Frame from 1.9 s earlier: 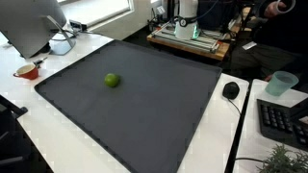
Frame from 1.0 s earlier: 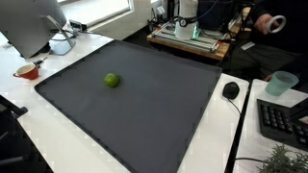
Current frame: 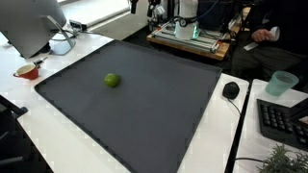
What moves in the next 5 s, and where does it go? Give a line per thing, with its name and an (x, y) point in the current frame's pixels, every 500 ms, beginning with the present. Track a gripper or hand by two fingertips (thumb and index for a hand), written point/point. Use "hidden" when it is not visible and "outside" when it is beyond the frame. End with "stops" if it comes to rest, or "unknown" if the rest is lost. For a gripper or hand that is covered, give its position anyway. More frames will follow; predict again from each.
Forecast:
white VR controller: (270, 34) (273, 31) (279, 27) (272, 29) (288, 21) (291, 21) (280, 27) (280, 30) (279, 33) (280, 32) (283, 27)
human hand: (272, 35)/(268, 39) (272, 31)/(269, 37) (278, 27)/(276, 33) (270, 29)/(269, 35) (288, 21)/(287, 28) (290, 21)/(289, 28) (278, 28)/(276, 34) (277, 30)/(276, 36) (277, 33)/(275, 39) (278, 32)/(276, 38) (281, 27)/(279, 33)
gripper: (133, 13)/(148, 17) (128, 38)/(141, 42) (125, 38)/(139, 42) (128, 47)/(142, 53) (129, 55)/(142, 61) (128, 57)/(141, 63) (120, 61)/(131, 66) (114, 67)/(126, 72) (113, 71)/(124, 76) (114, 75)/(122, 78) (114, 76)/(120, 79)

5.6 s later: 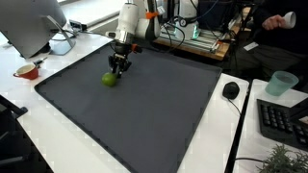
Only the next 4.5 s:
green lime: (109, 79) (109, 76) (109, 73) (110, 73) (110, 73) (110, 74) (111, 76) (113, 78) stops
white VR controller: (286, 21) (288, 19) (291, 18) (289, 18) (287, 20) (286, 22) (285, 25) (283, 28) (284, 26) hidden
human hand: (284, 21)/(282, 26) (286, 19)/(284, 26) (289, 18)/(287, 25) (287, 19)/(284, 26) (284, 20)/(282, 27) (283, 23)/(281, 29) (282, 25)/(280, 32) (280, 28)/(278, 35) (281, 27)/(280, 34) outside
gripper: (113, 76)/(118, 78) (112, 71)/(117, 73) (114, 70)/(119, 72) (114, 70)/(119, 72) (114, 70)/(119, 72) (114, 70)/(119, 72) (116, 73)/(122, 75) (117, 75)/(122, 77) (116, 75)/(122, 77) (113, 71)/(125, 76)

